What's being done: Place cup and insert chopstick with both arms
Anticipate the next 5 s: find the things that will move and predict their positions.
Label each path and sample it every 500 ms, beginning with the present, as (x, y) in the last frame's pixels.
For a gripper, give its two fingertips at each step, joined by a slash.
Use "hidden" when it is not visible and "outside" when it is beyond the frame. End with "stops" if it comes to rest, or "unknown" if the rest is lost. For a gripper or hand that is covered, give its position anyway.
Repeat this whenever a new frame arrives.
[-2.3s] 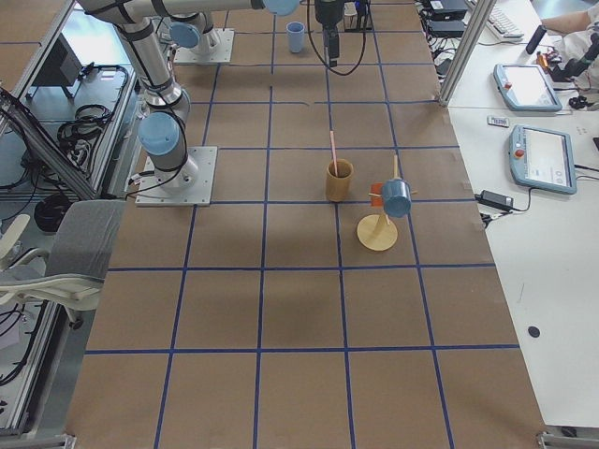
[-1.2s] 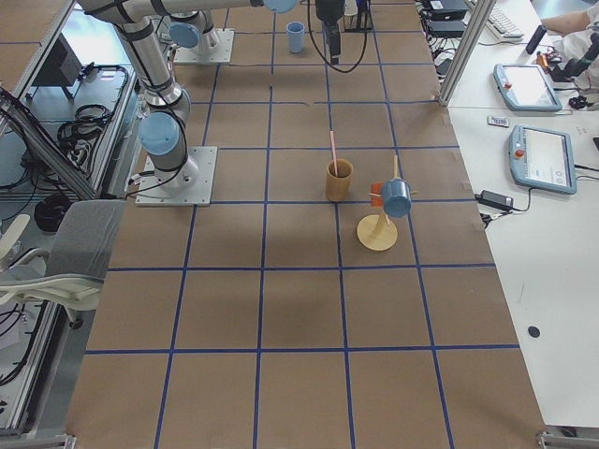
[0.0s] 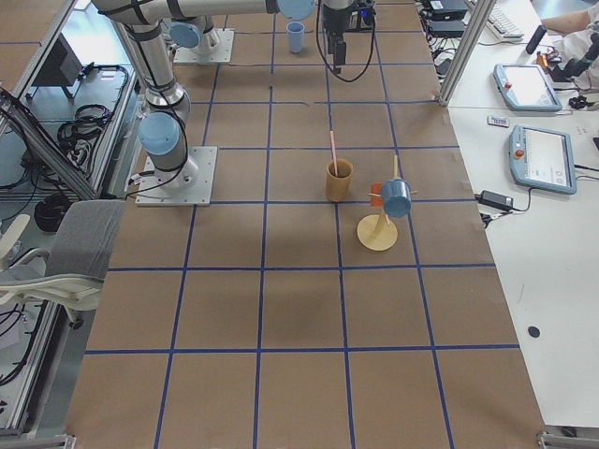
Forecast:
light blue cup: (296, 37) (296, 37) hidden hidden hidden hidden hidden hidden (363, 73) (371, 86) (374, 91)
robot's left gripper: outside outside/(319, 6) (303, 17)/(304, 29) (295, 27)/(295, 38) (293, 34)/(293, 37) (301, 29)/(301, 29) (317, 36)/(317, 37) (344, 50)/(345, 51) (371, 66)/(371, 66) (372, 80)/(372, 80) (371, 75)/(375, 81)
robot's right gripper: (332, 54)/(337, 73) (335, 65)/(338, 81) (336, 96)/(335, 115) (331, 115)/(334, 128) (328, 122)/(336, 129) (323, 132)/(332, 139) (325, 138)/(334, 146) (328, 145)/(333, 151) (331, 144)/(335, 149) (333, 145)/(335, 148) (337, 143)/(338, 145)

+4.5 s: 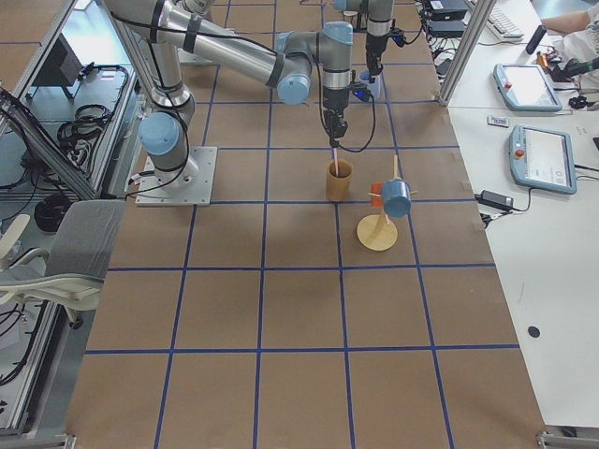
pink chopstick: (336, 162) (338, 159) (345, 137) (353, 110) (366, 88) (374, 71) (374, 64) (374, 58) (373, 59) (372, 69) (369, 77)
robot's left gripper: (372, 79)/(372, 80) (371, 76)/(375, 81) (359, 41)/(366, 53) outside/(337, 2) outside outside stops
robot's right gripper: (333, 145)/(335, 148) (337, 143)/(338, 145) (348, 126)/(349, 127) (354, 89)/(356, 91) (362, 72)/(363, 74) (377, 47)/(378, 48) (373, 33)/(372, 35) (371, 35)/(371, 37) (373, 42)/(372, 43) (372, 50)/(371, 52) (374, 46)/(373, 53)

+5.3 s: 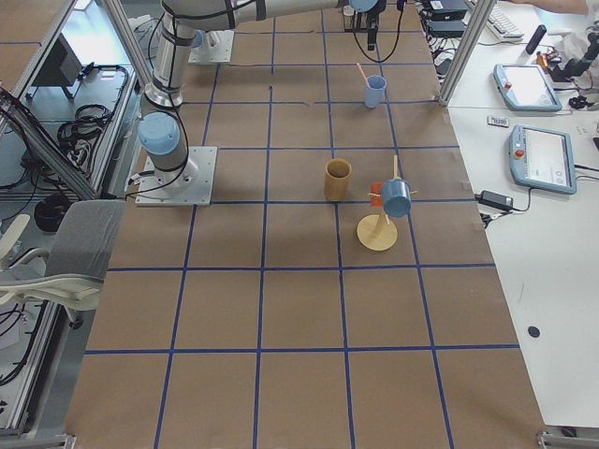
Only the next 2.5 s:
robot's right gripper: (371, 35)/(371, 50) (345, 50)/(348, 64) (315, 50)/(320, 68) (324, 50)/(331, 67) (330, 47)/(337, 65) (330, 41)/(336, 60)

